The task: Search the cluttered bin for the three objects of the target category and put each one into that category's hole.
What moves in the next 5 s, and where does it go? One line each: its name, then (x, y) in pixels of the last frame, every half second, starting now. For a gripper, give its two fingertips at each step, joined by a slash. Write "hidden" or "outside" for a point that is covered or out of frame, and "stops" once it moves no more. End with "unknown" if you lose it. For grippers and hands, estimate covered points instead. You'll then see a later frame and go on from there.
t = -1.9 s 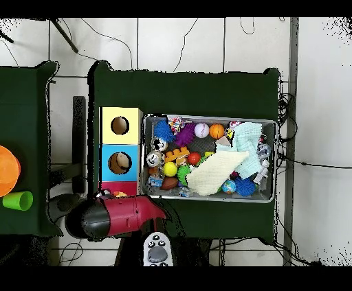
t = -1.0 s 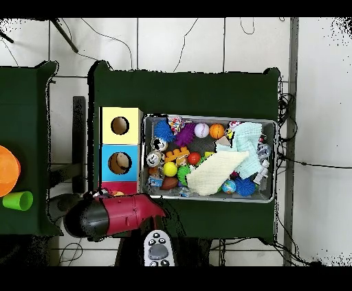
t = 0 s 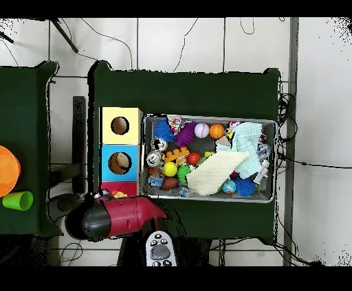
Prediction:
gripper: (114, 199)/(114, 199) (114, 199)/(114, 199) (114, 199)/(114, 199) (112, 196)/(116, 202) (112, 192)/(118, 202) (111, 192)/(118, 202) (107, 187)/(114, 197) (104, 184)/(111, 194) (102, 184)/(109, 194) (99, 191)/(106, 201) (103, 192)/(110, 202)

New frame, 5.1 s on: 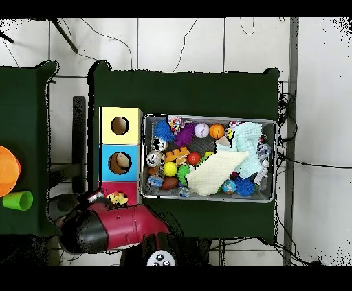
gripper: (109, 191)/(115, 201) (113, 197)/(113, 197) (112, 197)/(112, 197) (108, 197)/(108, 197) (109, 200)/(109, 200) (115, 196)/(115, 196) (115, 193)/(115, 193) (108, 200)/(108, 200) (110, 197)/(110, 197) (113, 194)/(113, 194) (117, 195)/(117, 195)

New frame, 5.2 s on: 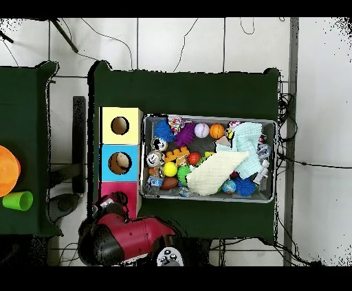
gripper: (118, 195)/(118, 195) (119, 200)/(119, 200) (122, 199)/(122, 199) (127, 200)/(127, 200) (122, 200)/(122, 200) (126, 196)/(126, 196) (140, 194)/(140, 194) (150, 182)/(150, 182) (160, 164)/(160, 164) (165, 156)/(165, 156) (173, 156)/(173, 156)

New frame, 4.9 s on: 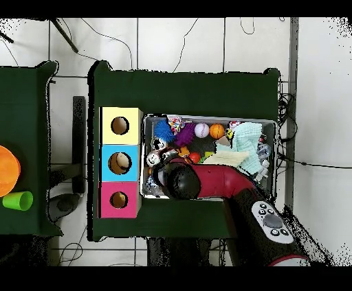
gripper: (171, 156)/(171, 156) (178, 157)/(178, 157) (173, 159)/(173, 159) (171, 163)/(171, 163) (189, 163)/(189, 163) (191, 158)/(195, 167) (173, 159)/(178, 167) (168, 160)/(174, 168) (173, 161)/(179, 169) (170, 163)/(176, 171) (175, 161)/(180, 170)

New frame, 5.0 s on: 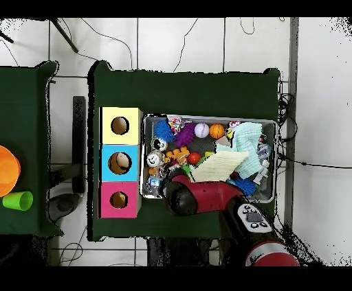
small blond doll figure: (182, 162) (183, 162) (183, 161) (184, 161) (185, 160) (185, 156) (184, 153) (184, 153) (189, 149) (190, 147) (180, 148)
gripper: (175, 161)/(180, 170) (181, 163)/(186, 171) (178, 162)/(182, 170) (177, 161)/(182, 169) (182, 158)/(186, 166) (184, 153)/(188, 162) (182, 152)/(182, 154) (181, 152)/(182, 154) (187, 153)/(187, 154) (188, 152)/(189, 153) (176, 152)/(176, 152)

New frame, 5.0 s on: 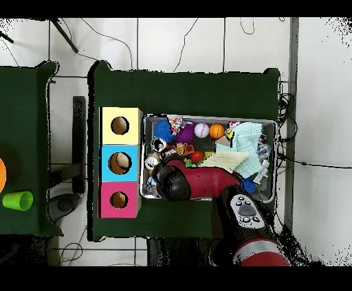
small blond doll figure: (180, 148) (175, 147) (164, 147) (153, 150) (146, 156) (145, 164) (143, 167) (141, 166) (132, 170) (122, 180) (116, 188)
gripper: (176, 152)/(176, 152) (169, 149)/(169, 149) (163, 150)/(163, 150) (143, 152)/(143, 152) (142, 159)/(142, 159) (140, 168)/(140, 168) (138, 170)/(138, 170) (136, 167)/(136, 167) (126, 169)/(126, 169) (119, 181)/(119, 181) (114, 188)/(114, 188)

